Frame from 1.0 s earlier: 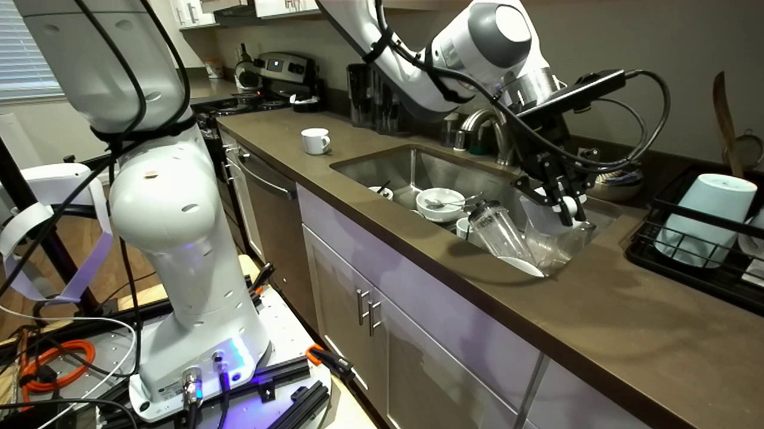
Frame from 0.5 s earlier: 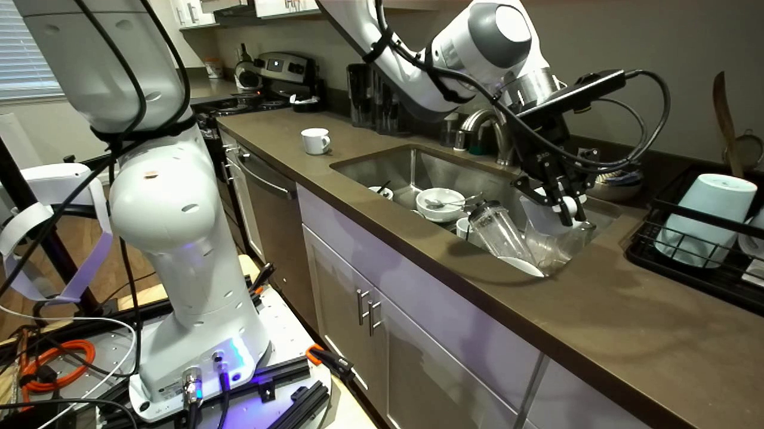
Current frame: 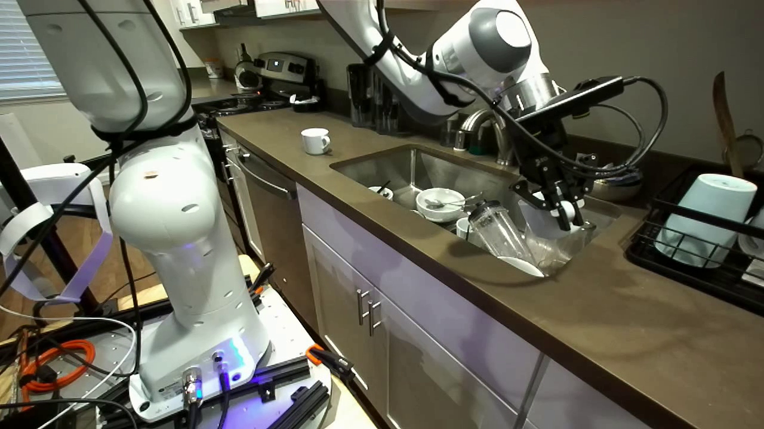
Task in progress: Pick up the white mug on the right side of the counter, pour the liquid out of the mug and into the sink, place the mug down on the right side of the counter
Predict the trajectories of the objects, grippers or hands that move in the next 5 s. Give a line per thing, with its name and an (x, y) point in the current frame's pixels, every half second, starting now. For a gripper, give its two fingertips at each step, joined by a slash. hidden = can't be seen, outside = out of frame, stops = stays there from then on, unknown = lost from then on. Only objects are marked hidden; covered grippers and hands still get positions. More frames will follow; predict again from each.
white mug: (548, 216) (553, 222) (557, 229) (577, 240) (596, 250) (604, 257) (612, 263) (630, 270) (643, 278) (648, 284) (649, 285)
gripper: (579, 225)/(569, 229) (578, 227)/(569, 231) (583, 244)/(572, 246) (602, 261)/(590, 262) (606, 275)/(594, 275) (610, 286)/(598, 284) (612, 294)/(599, 291) (626, 298)/(613, 295) (641, 310)/(627, 305) (651, 315)/(632, 308) (681, 319)/(628, 302)

